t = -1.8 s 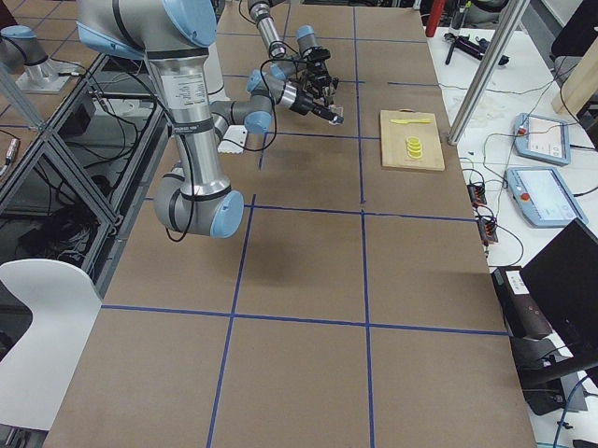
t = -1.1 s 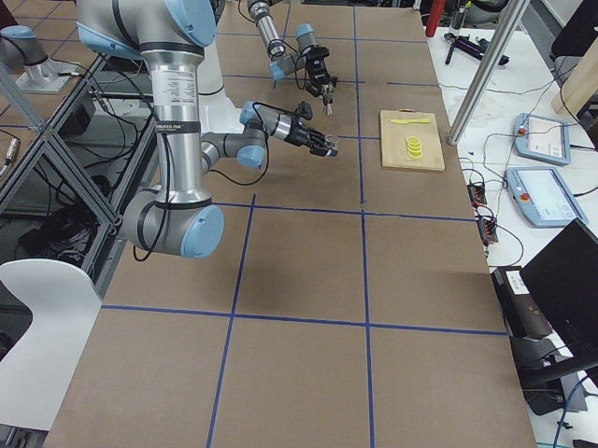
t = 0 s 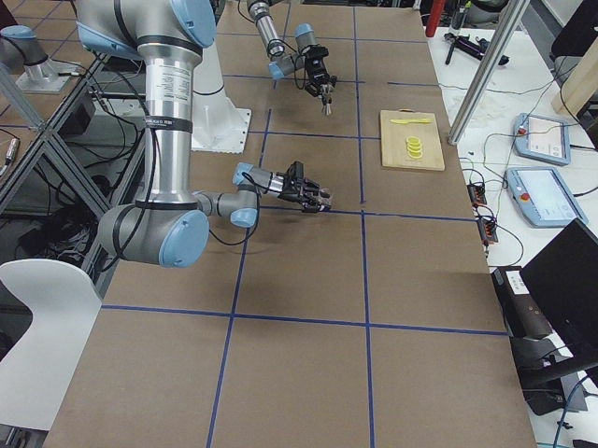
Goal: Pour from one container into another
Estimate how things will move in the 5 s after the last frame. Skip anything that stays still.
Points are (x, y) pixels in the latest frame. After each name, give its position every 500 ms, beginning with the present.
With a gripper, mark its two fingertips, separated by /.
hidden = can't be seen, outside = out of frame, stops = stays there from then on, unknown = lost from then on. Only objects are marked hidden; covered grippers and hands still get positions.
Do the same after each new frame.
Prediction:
small clear glass cup: (324, 199) (320, 203) (317, 205) stops
robot's right gripper: (330, 198)/(331, 208) (324, 203)/(325, 212) (322, 205)/(323, 214) (322, 205)/(323, 214) (322, 205)/(323, 214) (322, 205)/(322, 214) (321, 202)/(322, 214) (321, 200)/(322, 214) (320, 195)/(322, 213) (329, 187)/(332, 204) (353, 194)/(359, 211)

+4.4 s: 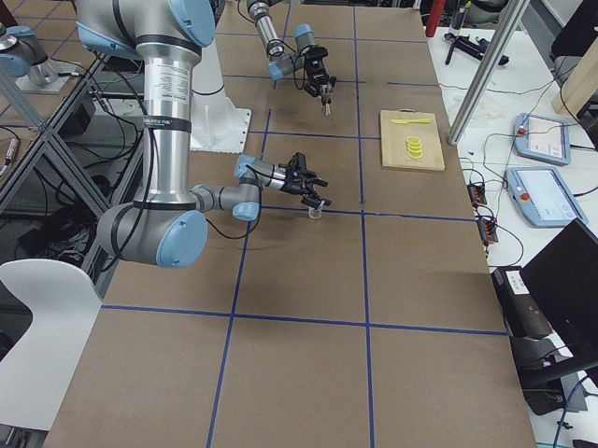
metal jigger: (327, 100) (328, 97) (329, 94) (336, 81) (336, 66) (334, 50) (331, 37) (325, 40) (320, 43) (316, 49) (314, 54)
robot's left gripper: (328, 105)/(323, 106) (328, 105)/(324, 106) (330, 99)/(326, 101) (337, 87)/(333, 88) (341, 71)/(337, 73) (334, 55)/(330, 57) (333, 40)/(330, 41) (330, 39)/(328, 41) (320, 47)/(319, 49) (316, 53)/(314, 55) (314, 58)/(313, 60)
robot's right gripper: (327, 187)/(330, 204) (350, 192)/(355, 210) (373, 204)/(383, 224) (372, 225)/(386, 250) (355, 250)/(366, 280) (337, 268)/(346, 299) (334, 270)/(342, 302) stops

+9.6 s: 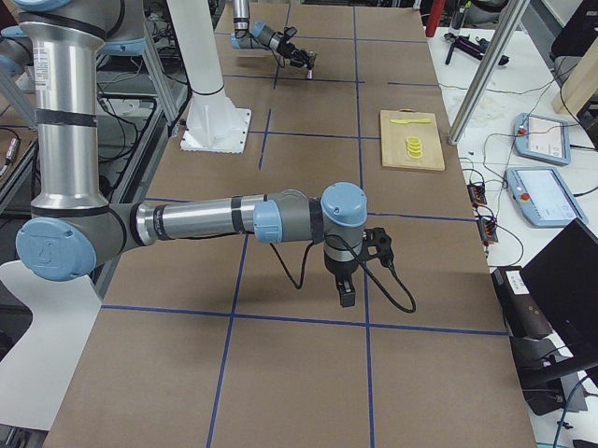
robot's left gripper: (311, 69)/(309, 71) (311, 70)/(310, 71) (312, 69)/(310, 72) (312, 69)/(309, 72) (313, 62)/(306, 69) (314, 56)/(307, 62) (316, 44)/(308, 50) (322, 32)/(313, 39) (338, 20)/(327, 32) (359, 2)/(347, 15) outside

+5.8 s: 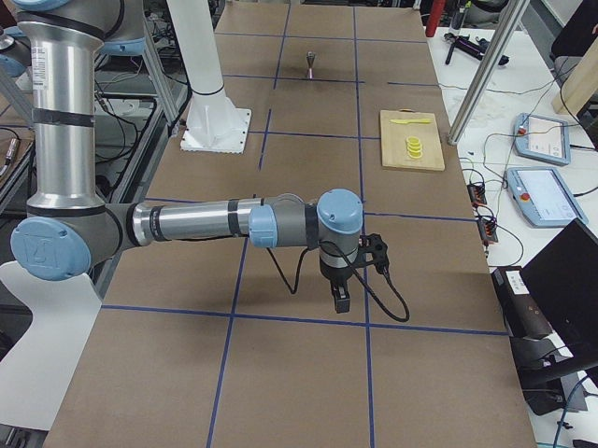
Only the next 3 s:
robot's right gripper: (333, 276)/(340, 308) (331, 276)/(337, 308) (329, 276)/(335, 308) (320, 283)/(325, 316) (318, 285)/(323, 318) stops

